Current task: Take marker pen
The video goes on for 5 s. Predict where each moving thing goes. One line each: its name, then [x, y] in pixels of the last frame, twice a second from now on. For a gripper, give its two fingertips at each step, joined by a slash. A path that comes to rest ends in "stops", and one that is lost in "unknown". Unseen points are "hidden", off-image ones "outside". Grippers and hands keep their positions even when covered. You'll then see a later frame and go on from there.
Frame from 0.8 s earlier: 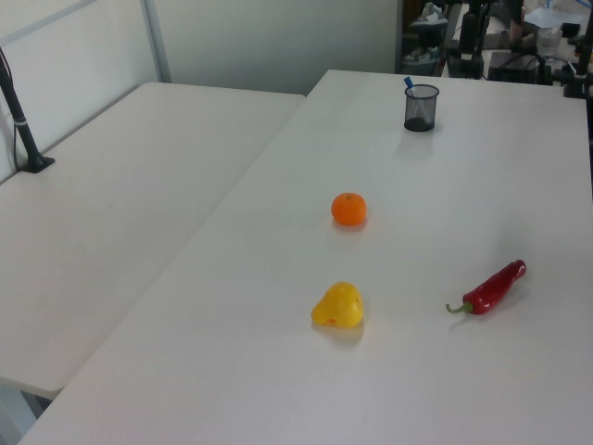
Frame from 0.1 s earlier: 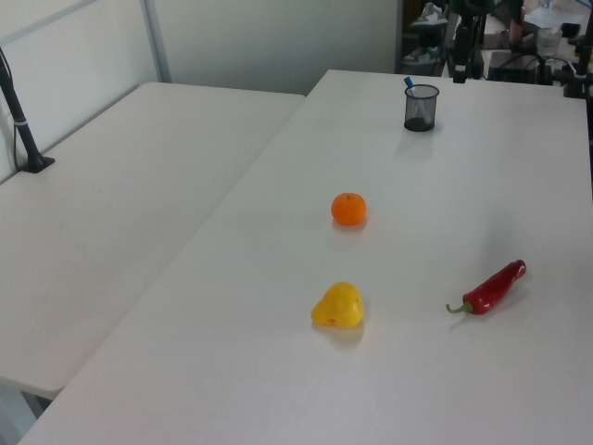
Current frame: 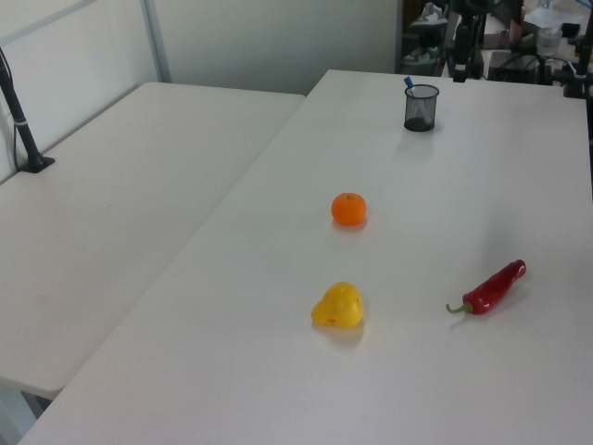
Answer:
blue and white marker pen: [418, 101] [418, 101] [418, 101] [418, 101] [418, 101] [418, 101] [417, 101] [418, 101] [418, 101] [417, 87] [421, 44]
gripper: [466, 65]/[458, 82] [469, 50]/[458, 65] [455, 33]/[438, 47] [446, 30]/[424, 43] [434, 52]/[412, 65] [429, 64]/[406, 76] [425, 68]/[406, 77] [418, 73]/[401, 82] [408, 79]/[402, 82] [406, 73]/[402, 75] [412, 17]/[408, 19]

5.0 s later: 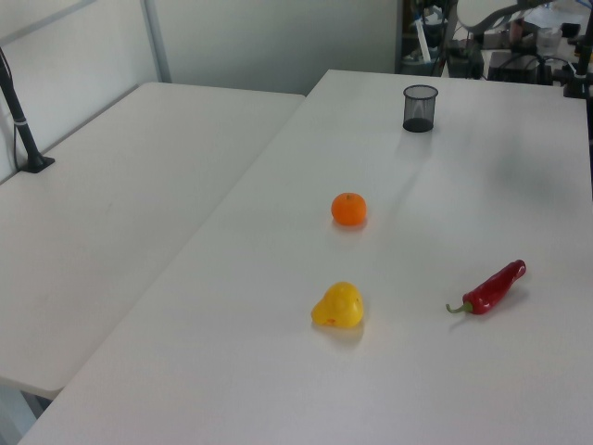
blue and white marker pen: [422, 39] [434, 20] [468, 61] [464, 129] [454, 182] [443, 205] [437, 214] stops
gripper: [413, 11]/[409, 12] outside [435, 42]/[432, 44] [433, 123]/[431, 125] [418, 184]/[416, 187] [411, 197]/[410, 201] [404, 205]/[403, 209] [407, 196]/[400, 211] [406, 171]/[396, 189] [441, 106]/[430, 121] [480, 57]/[464, 68]

